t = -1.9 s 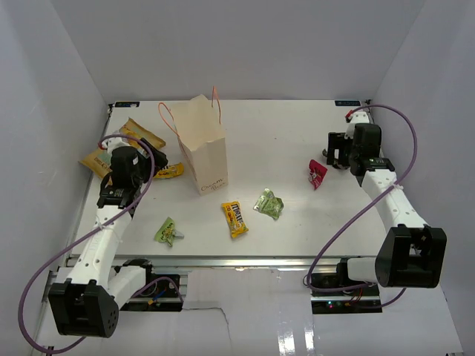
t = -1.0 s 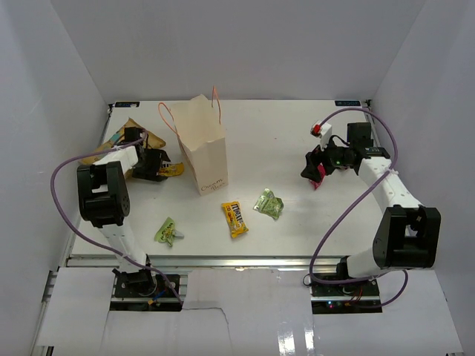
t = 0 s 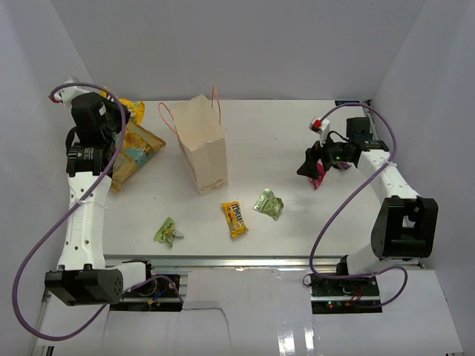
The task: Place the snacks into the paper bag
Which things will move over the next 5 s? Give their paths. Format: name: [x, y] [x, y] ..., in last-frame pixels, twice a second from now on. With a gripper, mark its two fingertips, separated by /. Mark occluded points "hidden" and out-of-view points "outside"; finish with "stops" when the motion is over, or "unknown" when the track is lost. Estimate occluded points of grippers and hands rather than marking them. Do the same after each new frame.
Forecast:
yellow candy packet: [125, 108] [171, 119] hidden hidden hidden hidden hidden hidden hidden hidden hidden
green snack packet: [269, 204] [269, 204] [269, 204] [269, 204] [269, 203] [251, 151] [197, 109] hidden hidden hidden hidden
crumpled green snack packet: [168, 232] [168, 232] [168, 232] [168, 232] [168, 232] [168, 232] [168, 232] [168, 232] [169, 233] [168, 220] [168, 117]
robot's left gripper: [123, 108]/[125, 106] [178, 81]/[181, 81] [187, 91]/[202, 89] [151, 115]/[174, 110] [168, 199]/[182, 187] [163, 219]/[177, 204] [162, 234]/[173, 218] [163, 241]/[172, 226] [167, 241]/[174, 231] [170, 221]/[170, 221] [162, 108]/[162, 108]
robot's right gripper: [297, 171]/[308, 157] [298, 172]/[308, 157] [289, 180]/[299, 165] [268, 205]/[282, 193] [272, 203]/[273, 202] [258, 154]/[259, 153] [203, 106]/[203, 105] [201, 121]/[210, 108] [236, 175]/[240, 151] [259, 179]/[265, 158] [267, 174]/[275, 155]

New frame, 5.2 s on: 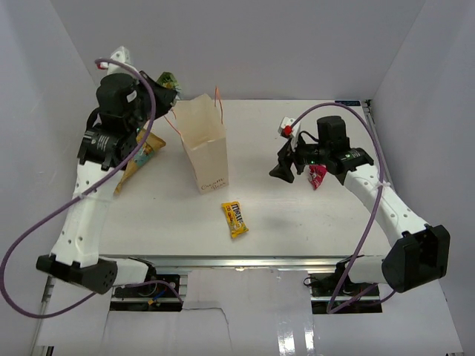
crumpled green snack packet: [168, 85] [202, 132] hidden hidden hidden hidden hidden hidden hidden hidden hidden
red snack packet: [317, 174] [317, 174] [317, 174] [315, 170] [293, 141] [206, 112] [199, 122] hidden hidden hidden hidden
yellow M&M's packet: [235, 219] [235, 219] [235, 219] [235, 219] [235, 219] [235, 219] [235, 219] [235, 219] [235, 220] [231, 207] [192, 115]
robot's left gripper: [173, 92]/[173, 92] [192, 111]/[202, 108] [192, 111]/[210, 108] [199, 156]/[213, 154] [214, 196]/[227, 197] [209, 223]/[224, 224] [210, 228]/[225, 227] [223, 222]/[239, 221] [230, 228]/[242, 227] [239, 217]/[244, 218] [192, 108]/[197, 107]
robot's right gripper: [270, 172]/[278, 154] [288, 167]/[299, 153] [304, 170]/[319, 163] [312, 174]/[315, 173] [292, 143]/[293, 141] [196, 109]/[197, 106] [191, 119]/[196, 109] [255, 129]/[263, 117] [297, 177]/[308, 168] [300, 176]/[311, 167] [303, 171]/[314, 162]

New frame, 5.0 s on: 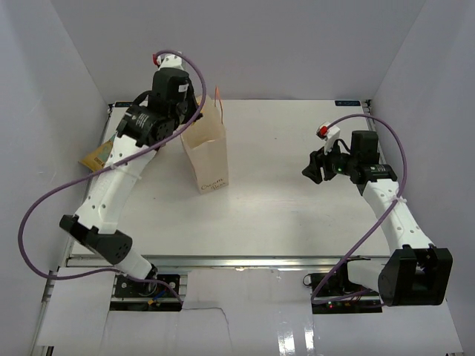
yellow M&M's packet: [191, 113] [198, 138] [196, 144] stops
dark purple candy wrapper: hidden hidden [336, 159] [335, 158] [320, 152] [244, 122] [198, 116] hidden hidden hidden hidden
robot's left gripper: [193, 109]/[199, 108] [189, 112]/[209, 109] [167, 117]/[193, 113] [149, 156]/[174, 146] [153, 163]/[176, 152] [151, 169]/[174, 158] [145, 179]/[168, 166] [141, 179]/[165, 166] [127, 162]/[148, 153] [138, 146]/[157, 135] [145, 139]/[160, 126]
robot's right gripper: [303, 171]/[314, 163] [309, 170]/[326, 161] [333, 162]/[344, 150] [333, 160]/[339, 151] [324, 156]/[324, 155] [232, 116]/[233, 115] [194, 117]/[197, 113] [197, 119]/[207, 98] [272, 160]/[278, 142] [285, 174]/[293, 158] [285, 177]/[292, 162]

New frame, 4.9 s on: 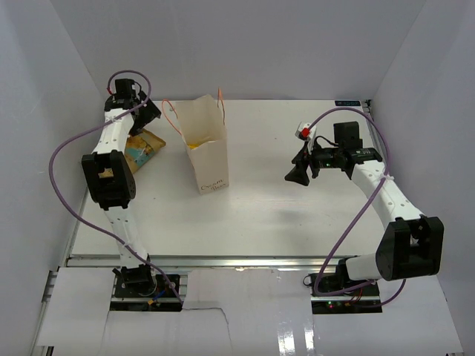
large tan and teal chip bag: [122, 154] [122, 157] [118, 161] [117, 163] [115, 164] [118, 156] [124, 145] [127, 131] [124, 111] [128, 87] [135, 61]
robot's left gripper: [142, 131]/[158, 118] [148, 147]/[165, 136] [141, 160]/[159, 153] [144, 163]/[154, 160] [151, 158]/[151, 158] [148, 138]/[148, 138] [135, 117]/[135, 117] [132, 106]/[132, 106] [126, 82]/[126, 82] [123, 54]/[123, 54] [125, 30]/[125, 30]

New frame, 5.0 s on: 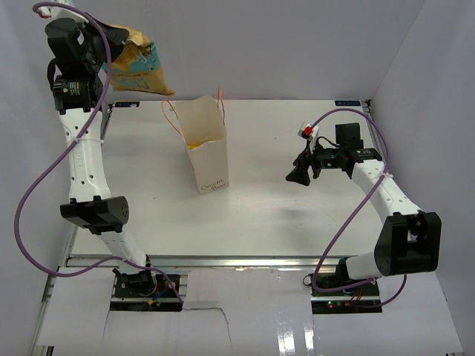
large tan and teal chip bag: [135, 61] [147, 51] [176, 59] [185, 66] [192, 71] [194, 77] [193, 84] stops
robot's left gripper: [125, 30]/[125, 30] [138, 16]/[138, 16] [172, 28]/[172, 28] [191, 43]/[191, 43] [192, 42]/[192, 42] [194, 47]/[194, 47] [195, 59]/[195, 59] [197, 56]/[197, 56] [198, 53]/[198, 53] [199, 57]/[199, 57] [197, 58]/[197, 58]

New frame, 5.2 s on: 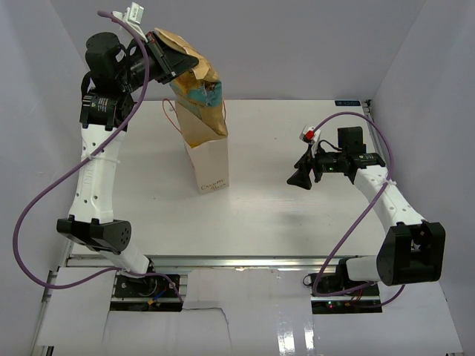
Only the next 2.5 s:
large tan and teal chip bag: [196, 84] [195, 85] [195, 90] [198, 103] [202, 124] [206, 129]
robot's left gripper: [197, 58]/[197, 58] [196, 58]/[196, 58] [198, 65]/[198, 65] [201, 76]/[201, 76] [191, 81]/[206, 73] [136, 103]/[163, 96]
robot's right gripper: [287, 181]/[294, 166] [287, 183]/[294, 168] [287, 185]/[294, 170] [287, 185]/[294, 171] [287, 185]/[294, 171] [300, 163]/[319, 153]

